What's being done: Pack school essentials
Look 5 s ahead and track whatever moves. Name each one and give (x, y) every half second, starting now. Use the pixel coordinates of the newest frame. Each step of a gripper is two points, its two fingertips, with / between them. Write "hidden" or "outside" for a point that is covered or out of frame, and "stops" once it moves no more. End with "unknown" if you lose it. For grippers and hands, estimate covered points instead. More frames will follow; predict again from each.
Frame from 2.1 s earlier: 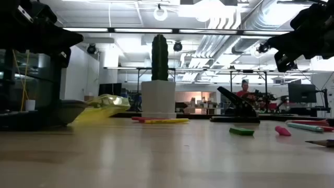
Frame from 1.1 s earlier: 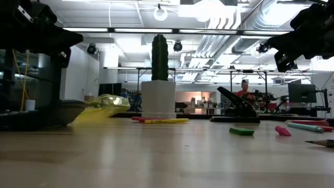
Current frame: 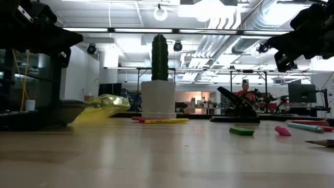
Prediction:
robot's left gripper: (82, 39)/(82, 39) (83, 9)/(83, 9) outside outside outside outside (148, 24)/(150, 19) (166, 87)/(174, 83) (167, 111)/(176, 112) (161, 123)/(167, 125) (163, 117)/(163, 117)
robot's right gripper: (267, 44)/(267, 44) (267, 44)/(267, 44) (267, 44)/(267, 44) (263, 15)/(263, 15) outside outside outside stops

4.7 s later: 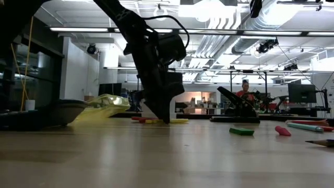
yellow marker: (166, 121) hidden hidden hidden hidden hidden hidden (110, 25) (98, 66) (102, 103) (96, 113)
robot's left gripper: (163, 123)/(164, 124) (169, 98)/(169, 98) (166, 18)/(166, 18) outside outside outside outside (112, 27)/(112, 27) (104, 72)/(104, 72) (102, 103)/(102, 103) (100, 104)/(105, 104)

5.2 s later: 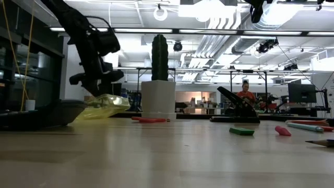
light blue marker: (305, 127) (305, 127) (305, 127) (305, 127) (305, 127) (305, 127) (304, 126) (300, 122) (295, 119) (251, 65) (207, 12)
robot's left gripper: (101, 98)/(108, 98) (130, 12)/(133, 3) outside outside outside outside outside stops
robot's right gripper: outside outside outside outside outside (261, 71)/(272, 74) (286, 115)/(308, 114) (294, 129)/(305, 128) (277, 116)/(278, 116) (199, 18)/(199, 18) outside

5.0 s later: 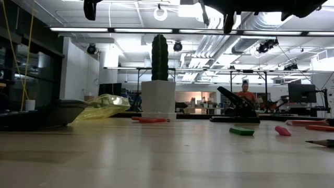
light blue marker: (204, 8) (188, 11) (173, 4) (155, 2) (137, 2) (119, 5) (113, 25) (109, 65) (106, 102) hidden hidden
robot's left gripper: outside (148, 7)/outside (175, 7)/outside outside (150, 5)/(150, 5) outside (119, 22)/(119, 22) (110, 85)/(110, 84) (104, 109)/(106, 109) (103, 103)/(111, 101) (127, 33)/(132, 24)
robot's right gripper: outside (183, 1)/(183, 1) outside outside outside/(188, 5) outside outside/(207, 2) outside/(207, 5) stops

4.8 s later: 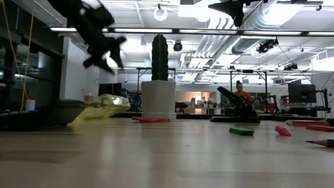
red marker: (323, 128) (323, 128) (323, 128) (323, 128) (323, 128) (323, 128) (322, 126) (260, 77) (200, 0) (198, 1) (170, 6)
robot's left gripper: (116, 72)/(124, 68) outside outside outside outside outside outside outside outside (139, 1)/outside (168, 14)/(173, 3)
robot's right gripper: outside/(208, 7) outside/(207, 6) outside/(207, 5) (216, 29)/(222, 44) (291, 102)/(309, 103) (304, 127)/(328, 129) (319, 129)/(328, 129) (255, 86)/(257, 88) outside outside (170, 4)/(170, 7)

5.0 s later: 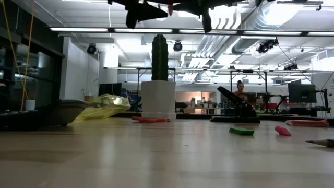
red marker: (170, 6) (165, 7) (144, 3) (127, 0) hidden hidden (120, 67) (113, 94) hidden hidden hidden
robot's left gripper: (168, 14)/(173, 3) (168, 13)/(172, 6) (166, 16)/(166, 15) outside outside outside (126, 58)/(126, 58) (116, 100)/(116, 100) (113, 105)/(115, 105) (115, 88)/(123, 85) (143, 5)/outside
robot's right gripper: (170, 4)/(170, 7) (165, 3)/(166, 6) (168, 3)/(169, 8) outside/(206, 2) outside outside outside outside stops

